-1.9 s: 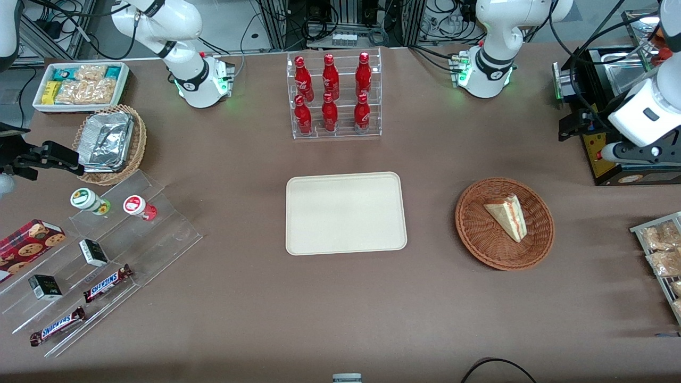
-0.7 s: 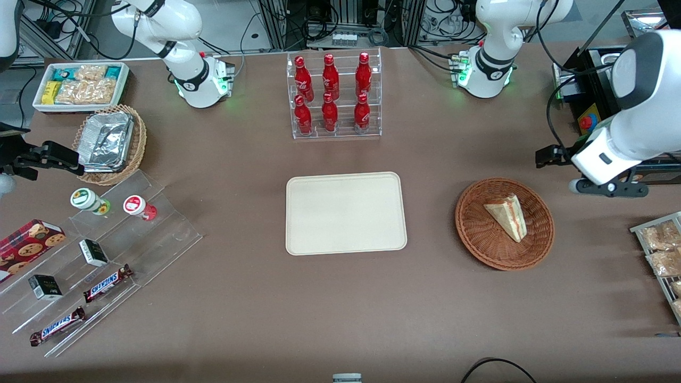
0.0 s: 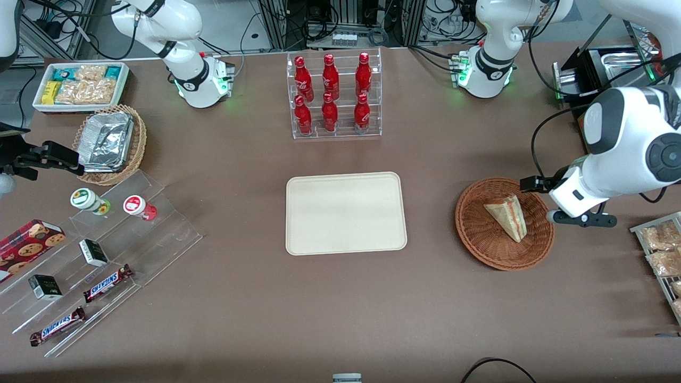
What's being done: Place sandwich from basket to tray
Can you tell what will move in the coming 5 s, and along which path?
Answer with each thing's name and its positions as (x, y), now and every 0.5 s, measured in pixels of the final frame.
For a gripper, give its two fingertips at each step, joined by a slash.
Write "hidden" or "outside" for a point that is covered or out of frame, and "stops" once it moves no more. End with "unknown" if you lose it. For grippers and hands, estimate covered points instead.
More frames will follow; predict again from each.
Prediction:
gripper: (524, 189)/(559, 192) (517, 197)/(551, 199) (511, 206)/(541, 198) (504, 212)/(529, 196) (502, 210)/(526, 194) (500, 212)/(524, 196) (497, 212)/(520, 197) (497, 215)/(518, 200) (499, 212)/(511, 204) (504, 207)/(511, 203) (502, 203)/(507, 200)

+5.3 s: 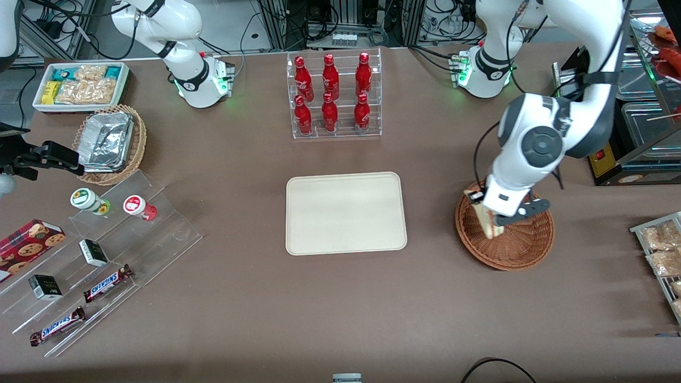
triangular sandwich: (485, 214) (445, 213) (402, 215) (369, 216) (354, 216) (346, 217) stops
gripper: (482, 200)/(487, 198) (439, 195)/(445, 194) (398, 200)/(404, 199) (365, 201)/(371, 202) (348, 205)/(353, 205) (343, 206)/(349, 205) (340, 203)/(347, 203) (332, 204)/(354, 203) (326, 204)/(355, 204) (329, 198)/(361, 197) (372, 202)/(407, 198)

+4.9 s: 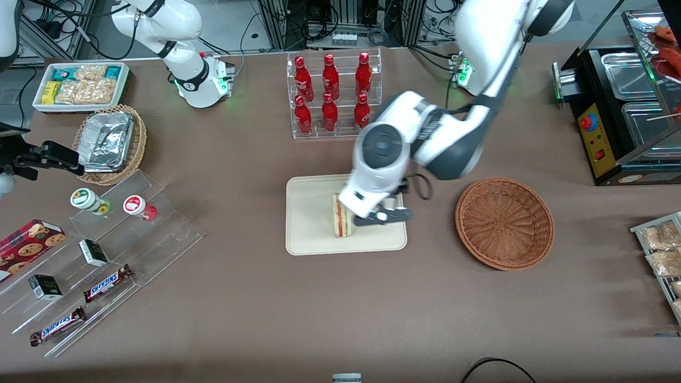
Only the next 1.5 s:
gripper: (360, 199)/(394, 195) (407, 207)/(443, 203) (465, 201)/(502, 199) (507, 179)/(545, 177)

